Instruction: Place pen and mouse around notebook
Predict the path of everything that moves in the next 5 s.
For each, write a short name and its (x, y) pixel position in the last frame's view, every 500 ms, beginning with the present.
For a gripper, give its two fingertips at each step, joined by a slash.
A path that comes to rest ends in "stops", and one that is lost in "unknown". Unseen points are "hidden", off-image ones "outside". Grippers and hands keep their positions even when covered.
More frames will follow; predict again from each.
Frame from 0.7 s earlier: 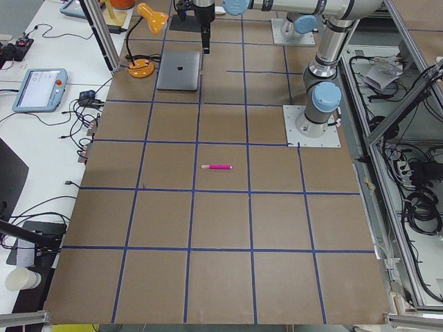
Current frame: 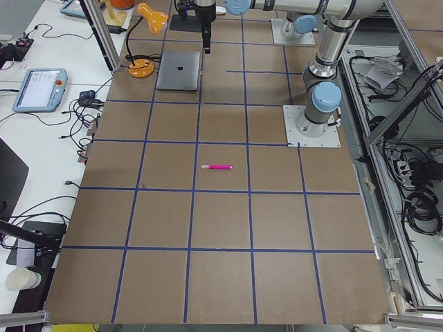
pink pen: (217, 167) (217, 167) (217, 167) (217, 167) (217, 167) (217, 167) (217, 167) (217, 167) (212, 134) (208, 101) (211, 88)
white computer mouse: (217, 10) (217, 10) (217, 10) (217, 10) (217, 10) (214, 8) (211, 6) (208, 4) (200, 12) (192, 20) (191, 21)
left gripper: (208, 54)/(208, 50) (210, 56)/(210, 52) (208, 82)/(207, 78) (204, 120)/(202, 116) (206, 167)/(205, 163) (208, 169)/(208, 165) (210, 170)/(210, 166) (212, 170)/(212, 167) (210, 137)/(208, 134) (207, 104)/(203, 102) (211, 91)/(207, 89)
right gripper: outside outside outside (217, 4)/(217, 0) (219, 12)/(219, 7) (215, 11)/(215, 6) (212, 9)/(212, 4) (208, 8)/(208, 2) (200, 16)/(200, 10) (191, 24)/(191, 18) outside

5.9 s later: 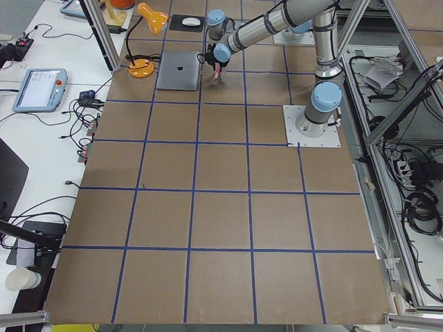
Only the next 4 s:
left gripper: (220, 73)/(215, 71) (215, 65)/(213, 62) (210, 57)/(211, 53) (207, 52)/(209, 47) (207, 54)/(208, 49) (206, 55)/(207, 50) stops

